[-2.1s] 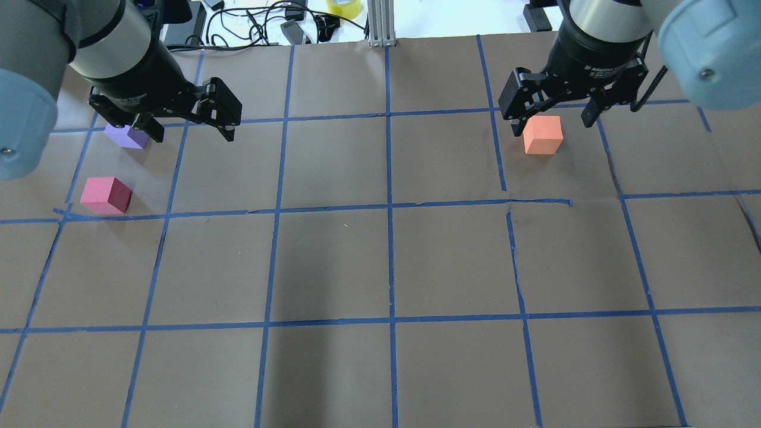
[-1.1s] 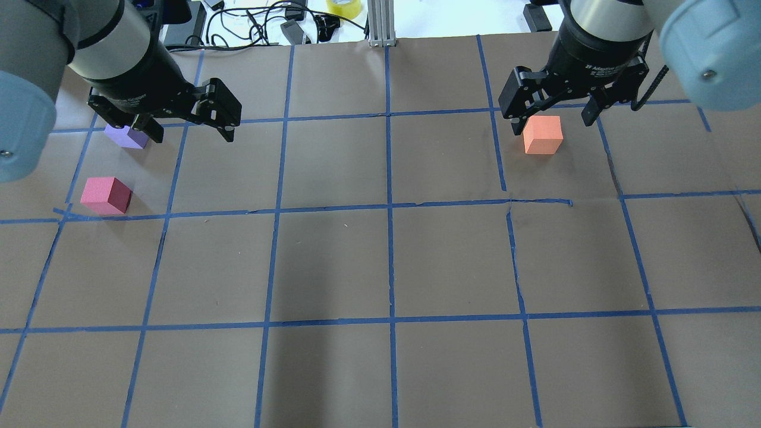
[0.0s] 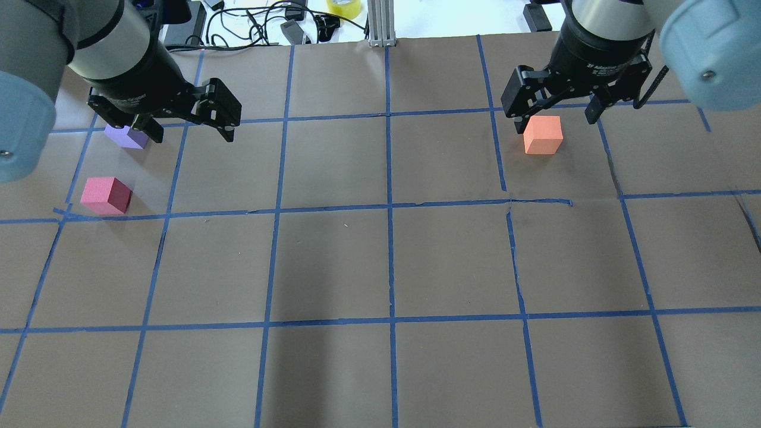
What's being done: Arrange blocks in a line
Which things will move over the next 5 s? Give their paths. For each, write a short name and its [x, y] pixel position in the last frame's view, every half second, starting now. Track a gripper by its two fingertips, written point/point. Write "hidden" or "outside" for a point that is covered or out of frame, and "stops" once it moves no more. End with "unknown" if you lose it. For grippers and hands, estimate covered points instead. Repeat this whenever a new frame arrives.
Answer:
orange block: [542, 134] [542, 134] [542, 134] [542, 134] [542, 134] [542, 134] [542, 134] [542, 134] [535, 131] [513, 122] [452, 122]
robot's right gripper: [522, 127]/[587, 118] [538, 123]/[604, 111] [532, 115]/[593, 101] [562, 103]/[619, 95] [554, 110]/[604, 111] [531, 113]/[574, 116] [526, 123]/[567, 125] [524, 132]/[564, 134] [527, 140]/[555, 141] [500, 124]/[526, 126] [428, 124]/[455, 126]

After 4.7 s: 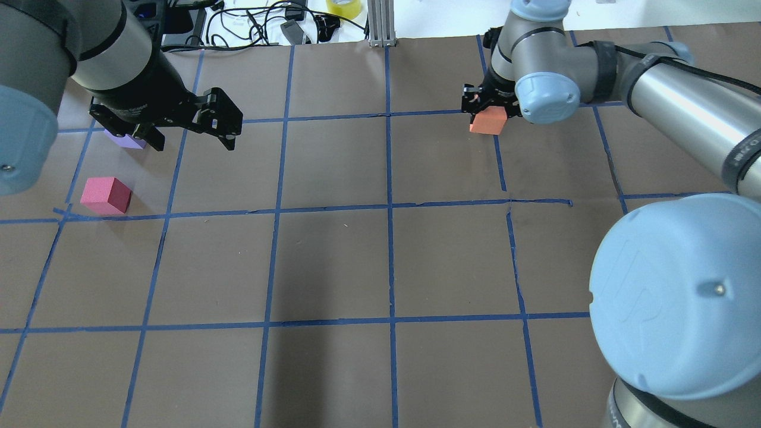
orange block: [489, 117] [433, 125] [381, 134] [375, 139] stops
robot's right gripper: [473, 119]/[500, 121] [408, 129]/[434, 130] [372, 139]/[397, 138] [364, 144]/[389, 143] [362, 146]/[388, 145] [356, 139]/[395, 140] [383, 104]/[428, 110] [495, 88]/[549, 90] [522, 98]/[578, 100] [538, 89]/[597, 89] [515, 91]/[575, 91]

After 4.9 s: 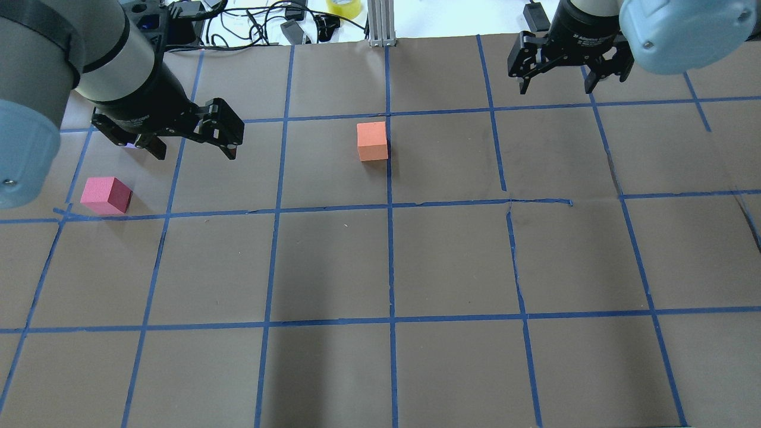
robot's left gripper: [167, 154]/[231, 153] [167, 157]/[231, 157] [166, 159]/[231, 159] [166, 159]/[231, 159] [166, 159]/[231, 159] [167, 160]/[231, 159] [167, 163]/[231, 163] [167, 165]/[231, 165] [167, 165]/[231, 165] [169, 174]/[233, 174] [169, 174]/[233, 173]
robot's right gripper: [518, 89]/[578, 90] [510, 107]/[570, 108] [511, 110]/[572, 110] [512, 114]/[572, 115] [513, 115]/[572, 116] [511, 119]/[571, 120] stops

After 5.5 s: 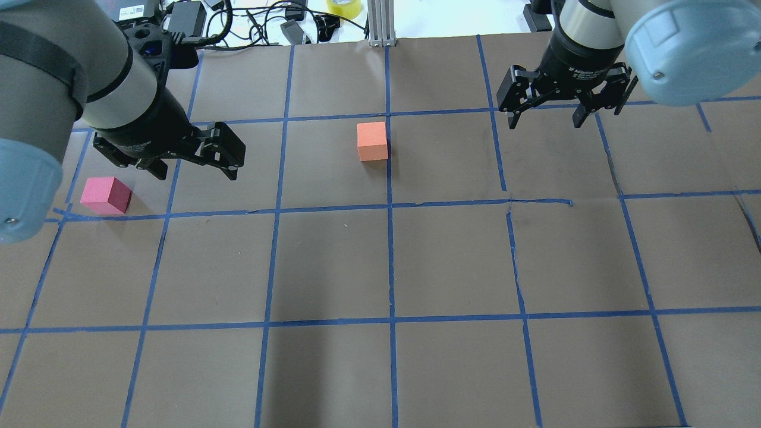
orange block: [372, 141] [372, 141] [372, 141] [372, 141] [372, 141] [372, 141] [372, 141] [355, 134] [331, 122] [241, 113] [141, 126]
robot's left gripper: [168, 173]/[232, 173] [167, 171]/[231, 171] [184, 136]/[244, 134] [257, 118]/[308, 116] [326, 115]/[370, 112] [346, 130]/[386, 128] [351, 140]/[389, 138] [360, 141]/[384, 138] [309, 117]/[331, 116] [203, 107]/[226, 106] [121, 122]/[145, 123]

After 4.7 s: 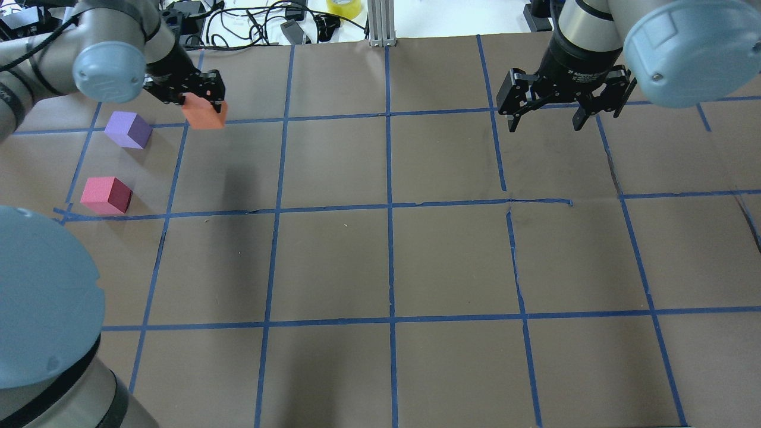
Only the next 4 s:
orange block: [203, 111] [122, 132] [107, 144] [113, 152] [118, 158] stops
robot's left gripper: [172, 111]/[196, 110] [104, 131]/[127, 131] [97, 142]/[118, 142] [99, 148]/[120, 149] [104, 155]/[129, 155] [84, 149]/[122, 150] [107, 119]/[148, 125] [170, 98]/[216, 116] [158, 108]/[209, 128]
robot's right gripper: [514, 127]/[574, 126] [521, 129]/[581, 127] [528, 132]/[589, 129] [527, 131]/[587, 128] [522, 129]/[583, 127] [528, 125]/[593, 122] [516, 128]/[579, 126] stops

